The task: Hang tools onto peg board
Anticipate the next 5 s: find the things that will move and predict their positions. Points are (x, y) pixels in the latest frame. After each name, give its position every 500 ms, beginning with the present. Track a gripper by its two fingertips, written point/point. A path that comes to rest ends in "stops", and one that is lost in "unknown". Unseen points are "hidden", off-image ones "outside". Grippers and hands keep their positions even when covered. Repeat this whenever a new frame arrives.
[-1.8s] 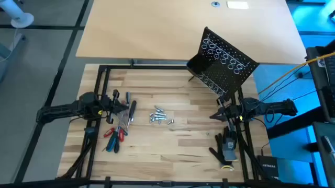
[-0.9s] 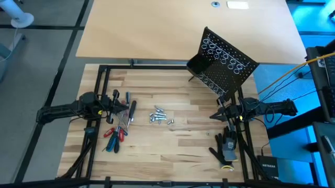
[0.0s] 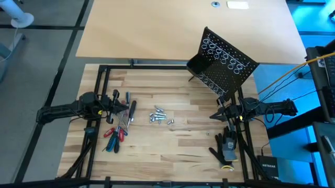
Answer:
robot's right gripper: (210, 118)/(210, 118) (209, 116)/(209, 115) (209, 113)/(208, 112) (210, 101)/(210, 101) (194, 103)/(194, 103) (178, 116)/(178, 115) (166, 118)/(166, 118) (166, 124)/(166, 119) (168, 126)/(168, 121) stops

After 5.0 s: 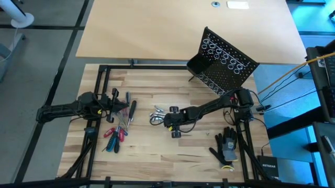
small silver socket: hidden hidden hidden (176, 120) (173, 121) (168, 122) (164, 123) (161, 124) (161, 124) (161, 124) hidden
robot's right gripper: (169, 124)/(169, 122) (167, 116)/(167, 114) (173, 90)/(175, 88) (182, 75)/(184, 73) (188, 63)/(191, 62) (192, 63)/(194, 62) (192, 64)/(195, 63) (187, 64)/(194, 61) (166, 95)/(170, 88) (160, 122)/(163, 115) (158, 129)/(162, 123)

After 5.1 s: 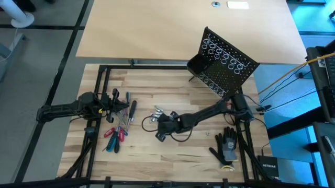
robot's right gripper: (158, 128)/(162, 123) (159, 125)/(163, 120) (160, 125)/(164, 121) (161, 124)/(162, 123) (164, 121)/(165, 119) (172, 105)/(174, 103) (185, 76)/(187, 74) (190, 64)/(192, 63) (191, 64)/(193, 63) (189, 66)/(195, 63) (181, 83)/(186, 79)

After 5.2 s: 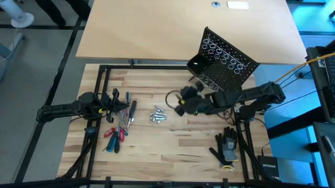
robot's right gripper: (175, 96)/(179, 91) (163, 116)/(166, 111) (161, 124)/(162, 118) (161, 123)/(162, 118) (157, 125)/(157, 120) (158, 126)/(158, 121) (161, 126)/(161, 121) (161, 125)/(161, 121) (158, 124)/(160, 117) (158, 126)/(162, 122) (156, 122)/(160, 119)

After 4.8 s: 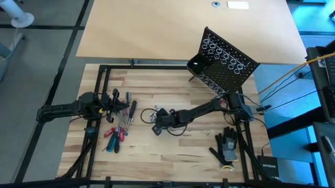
robot's right gripper: (156, 123)/(160, 120) (157, 124)/(161, 120) (157, 123)/(160, 119) (158, 125)/(162, 121) (157, 122)/(161, 118) (157, 124)/(160, 119) (157, 127)/(158, 122) (159, 128)/(159, 126) (158, 127)/(159, 125) (159, 123)/(160, 121) (175, 94)/(177, 92)

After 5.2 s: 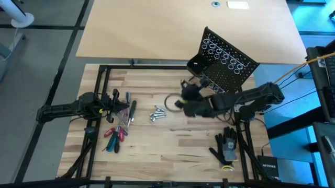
robot's right gripper: (183, 81)/(185, 79) (193, 66)/(195, 65) (195, 68)/(197, 67) (194, 70)/(198, 67) (187, 77)/(191, 73) (172, 103)/(175, 99) (153, 125)/(153, 120) (148, 123)/(149, 118) stops

